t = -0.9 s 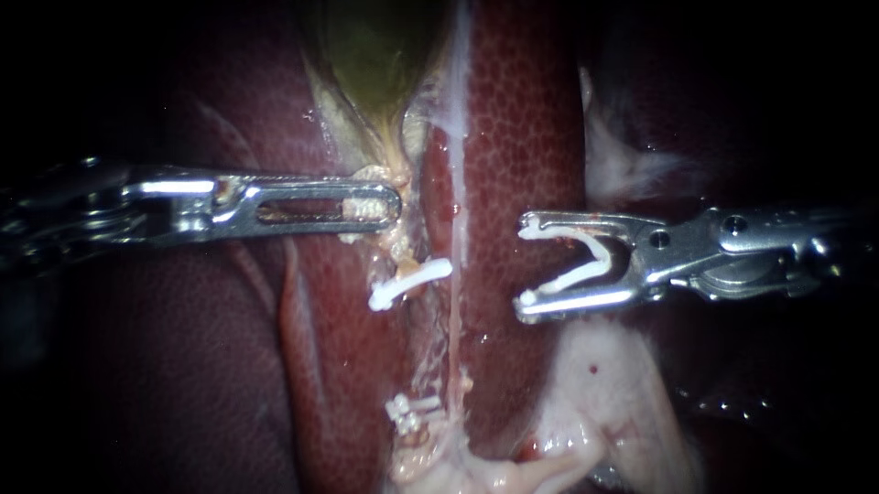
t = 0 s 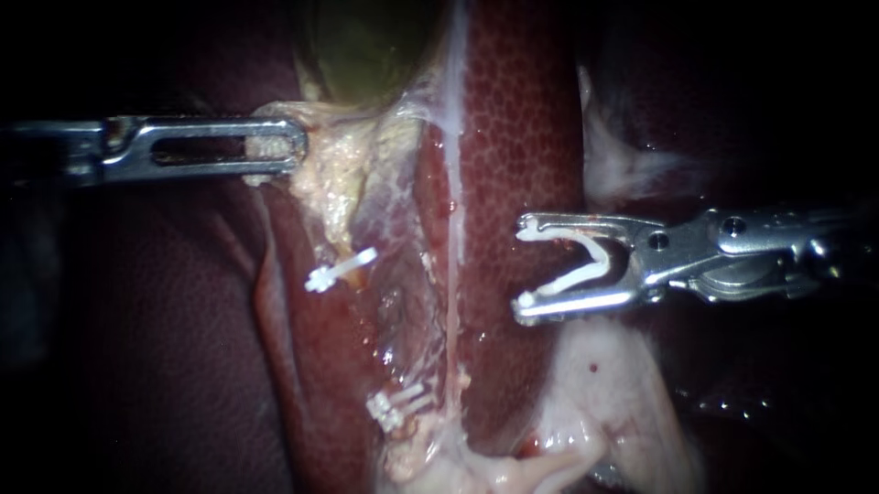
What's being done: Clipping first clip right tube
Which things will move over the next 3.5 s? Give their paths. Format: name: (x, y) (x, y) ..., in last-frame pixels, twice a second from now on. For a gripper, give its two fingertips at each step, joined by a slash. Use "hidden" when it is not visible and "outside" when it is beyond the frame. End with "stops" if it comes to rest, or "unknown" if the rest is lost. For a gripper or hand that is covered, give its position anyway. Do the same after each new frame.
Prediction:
white surgical clip: (563, 263) (557, 269) (528, 294) (488, 335) (445, 363) stops
right gripper: (519, 222)/(516, 314) (513, 227)/(511, 319) (486, 257)/(483, 342) (452, 303)/(448, 375) (412, 333)/(404, 396) (401, 353)/(400, 401) (402, 370)/(403, 385) (405, 369)/(405, 384)

